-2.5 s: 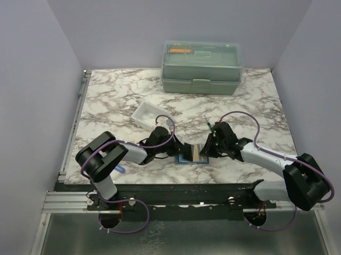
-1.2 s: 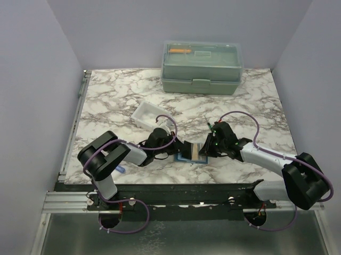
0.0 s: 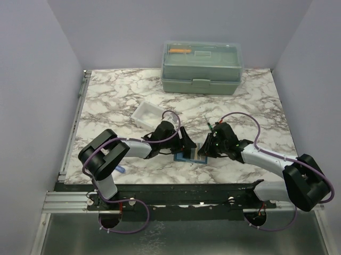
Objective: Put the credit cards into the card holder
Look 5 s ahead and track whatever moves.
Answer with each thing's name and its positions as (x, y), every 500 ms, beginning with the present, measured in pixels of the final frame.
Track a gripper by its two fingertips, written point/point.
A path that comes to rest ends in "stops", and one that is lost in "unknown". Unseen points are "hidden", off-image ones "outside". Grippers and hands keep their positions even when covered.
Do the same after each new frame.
black credit card: (187, 152) (191, 152) (192, 153) (195, 153) (195, 153) (198, 153) (198, 153) (200, 154) hidden (204, 145) (204, 144)
blue card holder: (191, 153) (191, 153) (191, 153) (191, 153) (191, 153) (193, 152) (193, 153) (194, 154) (193, 153) (199, 147) (200, 145)
robot's left gripper: (186, 149)/(195, 145) (188, 150)/(199, 146) (182, 152)/(195, 149) (190, 153)/(201, 151) (190, 153)/(200, 151) (191, 152)/(204, 151) (194, 151)/(206, 150) (194, 150)/(206, 148) (166, 123)/(179, 119) (154, 110)/(170, 106) (155, 120)/(170, 118)
robot's right gripper: (198, 153)/(201, 154) (199, 153)/(201, 154) (198, 153)/(201, 154) (201, 155)/(204, 156) (205, 158)/(208, 159) (206, 159)/(208, 160) (208, 160)/(210, 161) (210, 159)/(212, 160) (187, 159)/(192, 159) (194, 158)/(199, 159) (200, 151)/(206, 152)

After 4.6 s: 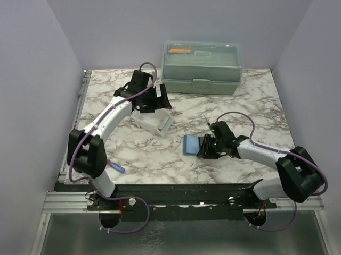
robot's left gripper: (155, 110)/(170, 107) (155, 121)/(170, 119) (157, 125)/(172, 123) (160, 125)/(173, 123) (162, 124)/(172, 123) (163, 124)/(170, 122) (163, 123)/(169, 122) (163, 123)/(167, 122) (164, 122)/(167, 121) (164, 121)/(165, 121) (158, 119)/(159, 119)

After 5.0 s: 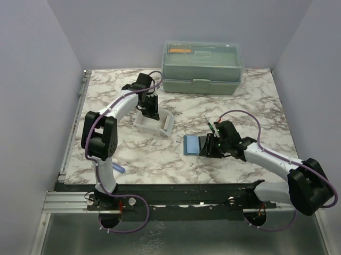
white plastic tray: (154, 122) (154, 122) (154, 122) (155, 123) (156, 123) (158, 123) (158, 123) (160, 123) (162, 123) stops
gold card with black stripe: (165, 123) (161, 123) (160, 123) (162, 123) (163, 123) (164, 123) (164, 123) (165, 122) (167, 120) (168, 106) (187, 111)
robot's left gripper: (158, 119)/(159, 119) (157, 119)/(169, 117) (163, 125)/(175, 122) (167, 125)/(174, 123) (168, 125)/(173, 124) (169, 124)/(172, 124) (168, 123)/(170, 123) (168, 122)/(170, 122) (168, 121)/(168, 121) (164, 97)/(164, 97) (185, 115)/(185, 115)
robot's right gripper: (200, 154)/(205, 155) (200, 155)/(205, 156) (199, 154)/(205, 155) (199, 154)/(205, 155) (199, 154)/(205, 155) (199, 154)/(205, 155) (199, 154)/(205, 155) (199, 155)/(205, 156) (199, 155)/(205, 156) (199, 151)/(204, 152) (191, 122)/(196, 123)

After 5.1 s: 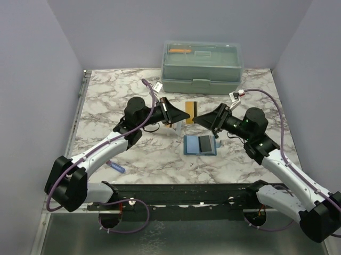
gold card with black stripe: (191, 113) (194, 111) (201, 120) (204, 145) (204, 149) (202, 148) (204, 144) (202, 146) (200, 143) stops
robot's left gripper: (188, 114)/(188, 114) (191, 112)/(191, 112) (191, 124)/(196, 121) (196, 146)/(198, 145) (191, 148)/(191, 148) (191, 148)/(191, 148) (191, 148)/(191, 148) (191, 148)/(191, 148) (191, 148)/(191, 148) (190, 149)/(190, 149) (187, 149)/(187, 149)
robot's right gripper: (194, 118)/(198, 120) (199, 118)/(200, 119) (207, 124)/(207, 124) (208, 152)/(208, 152) (208, 155)/(208, 155) (207, 152)/(207, 152) (209, 149)/(209, 149) (207, 150)/(207, 150) (205, 148)/(205, 148) (201, 149)/(201, 149) (203, 148)/(209, 151)

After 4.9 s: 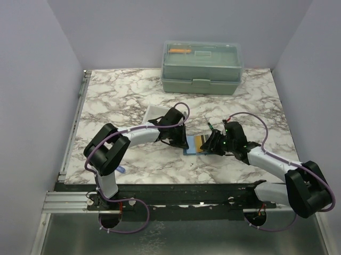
gold card with black stripe: (200, 143) (200, 143) (196, 143) (193, 144) stops
robot's left gripper: (188, 148)/(188, 148) (184, 150)/(184, 150) (184, 150)/(184, 150) (184, 150)/(184, 150) (184, 150)/(184, 150) (184, 147)/(186, 147) (187, 145)/(192, 144) (186, 146)/(193, 145) (186, 147)/(193, 145) (186, 147)/(194, 145) (189, 145)/(196, 143)
robot's right gripper: (202, 147)/(207, 150) (204, 142)/(210, 144) (202, 142)/(205, 143) (195, 143)/(197, 144) (197, 143)/(200, 144) (197, 144)/(198, 144) stops

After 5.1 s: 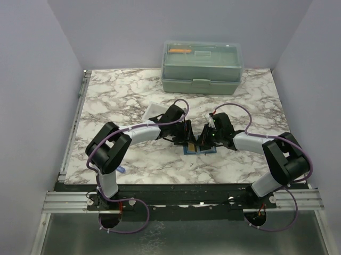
robot's left gripper: (189, 145)/(196, 143) (196, 141)/(204, 140) (202, 139)/(209, 137) (191, 140)/(199, 139) (188, 144)/(195, 142) (186, 146)/(194, 144) (186, 146)/(194, 145) (186, 146)/(195, 144) (190, 144)/(198, 142) (198, 141)/(205, 138) (201, 141)/(208, 138)
robot's right gripper: (195, 144)/(195, 144) (198, 144)/(198, 144) (205, 145)/(207, 145) (200, 144)/(201, 144) (197, 146)/(197, 146) (197, 145)/(197, 145) (197, 145)/(197, 145) (197, 145)/(197, 145) (196, 144)/(196, 144) (199, 143)/(199, 143) (206, 144)/(207, 144)

